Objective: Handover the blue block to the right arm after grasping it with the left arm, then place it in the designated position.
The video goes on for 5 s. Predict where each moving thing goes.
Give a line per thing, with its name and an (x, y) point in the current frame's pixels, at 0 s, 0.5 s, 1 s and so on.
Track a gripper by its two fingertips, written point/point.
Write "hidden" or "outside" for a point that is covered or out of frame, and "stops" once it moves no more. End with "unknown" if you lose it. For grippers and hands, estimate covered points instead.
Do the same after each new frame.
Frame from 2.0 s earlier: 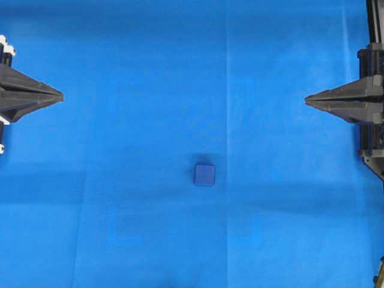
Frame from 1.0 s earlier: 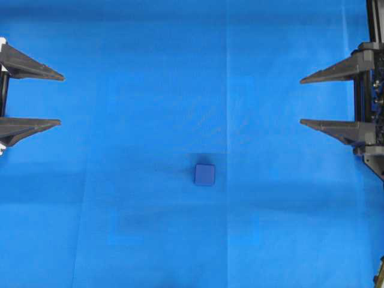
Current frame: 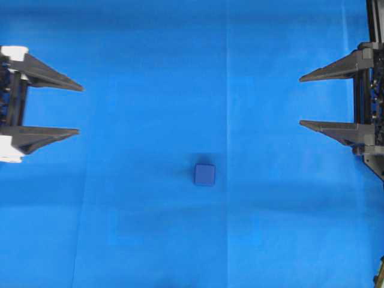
robot's left gripper: (82, 82)/(74, 136) (159, 100)/(153, 153) (225, 122)/(219, 176) (242, 125)/(237, 179) (234, 139)/(232, 188) (224, 150)/(220, 199) (224, 149)/(221, 197) (224, 149)/(221, 197) (224, 149)/(221, 197) (220, 153)/(217, 198) (215, 160)/(213, 201)

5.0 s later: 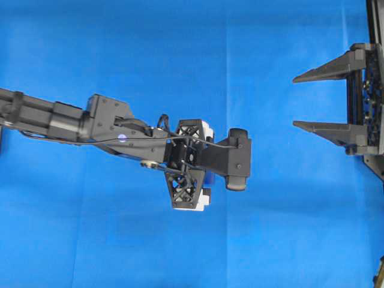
blue block: (205, 175) (205, 175) (205, 175) (204, 176) (205, 174) (206, 168) (202, 159) (202, 157) (201, 157) (200, 157) (185, 150)
robot's left gripper: (215, 160)/(213, 201) (213, 156)/(212, 195) (212, 163)/(210, 200) (210, 177)/(209, 198) (212, 175)/(211, 198) (218, 166)/(216, 192) (215, 157)/(213, 185) (215, 155)/(213, 183) (215, 155)/(213, 183) (214, 153)/(212, 182) (202, 142)/(197, 173)

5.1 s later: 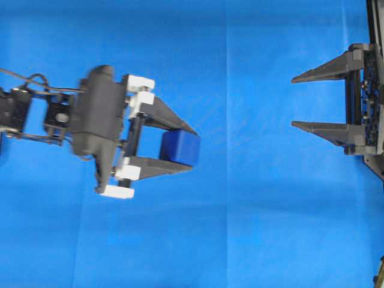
blue block: (180, 148) (174, 144) (170, 140) (170, 138) stops
robot's left gripper: (194, 137)/(189, 169) (185, 129)/(180, 162) (185, 128)/(180, 161) (186, 126)/(181, 159) stops
robot's right gripper: (298, 129)/(294, 74) (298, 129)/(294, 74) (298, 131)/(295, 75) (301, 138)/(299, 80) (303, 134)/(309, 87) (303, 141)/(312, 108) (303, 141)/(312, 108) (303, 141)/(312, 108) (303, 141)/(312, 108) (303, 141)/(312, 108) (259, 143)/(258, 111)

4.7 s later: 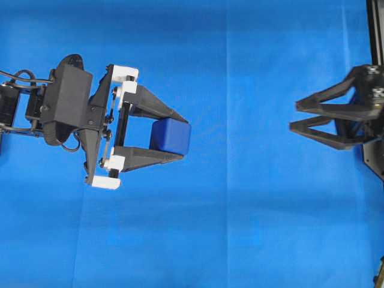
blue block: (170, 137) (170, 137) (171, 136) (170, 136) (170, 135) (170, 134) (169, 134) (172, 135) (199, 130) (227, 123) (236, 121)
robot's left gripper: (186, 125)/(181, 157) (186, 125)/(181, 157) (186, 124)/(181, 156) (186, 124)/(181, 156) (185, 122)/(181, 154) (185, 122)/(181, 155) (187, 111)/(179, 167) (187, 108)/(179, 165) stops
robot's right gripper: (292, 141)/(298, 108) (232, 144)/(226, 113) (191, 149)/(177, 121) (171, 152)/(154, 127) (169, 145)/(159, 132) (169, 145)/(159, 131) (169, 146)/(159, 132) (170, 146)/(159, 133) (197, 140)/(188, 126) (232, 130)/(227, 113) (233, 136)/(227, 108)

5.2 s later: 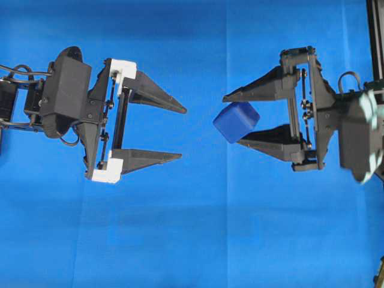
blue block: (236, 122) (236, 119) (237, 118) (237, 117) (238, 116) (238, 115) (244, 121) (249, 126) (244, 136) (215, 158) (201, 172)
robot's right gripper: (234, 138)/(229, 106) (233, 139)/(230, 106) (234, 137)/(230, 105) (234, 137)/(230, 105) (234, 137)/(230, 104) (234, 135)/(232, 103) (247, 142)/(247, 113) (250, 142)/(250, 113) (240, 158)/(239, 130) (210, 177)/(208, 153) (199, 192)/(197, 171)

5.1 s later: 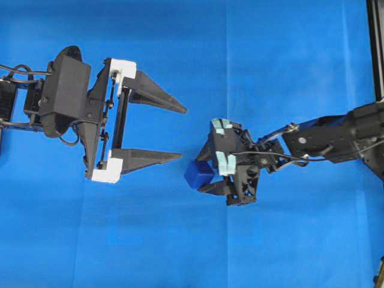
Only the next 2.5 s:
blue block: (199, 174) (198, 172) (197, 170) (200, 168) (211, 168) (213, 167)
robot's right gripper: (197, 192)/(195, 171) (194, 189)/(192, 169) (193, 191)/(192, 168) (192, 195)/(190, 161) (197, 189)/(195, 151) (218, 163)/(219, 118)

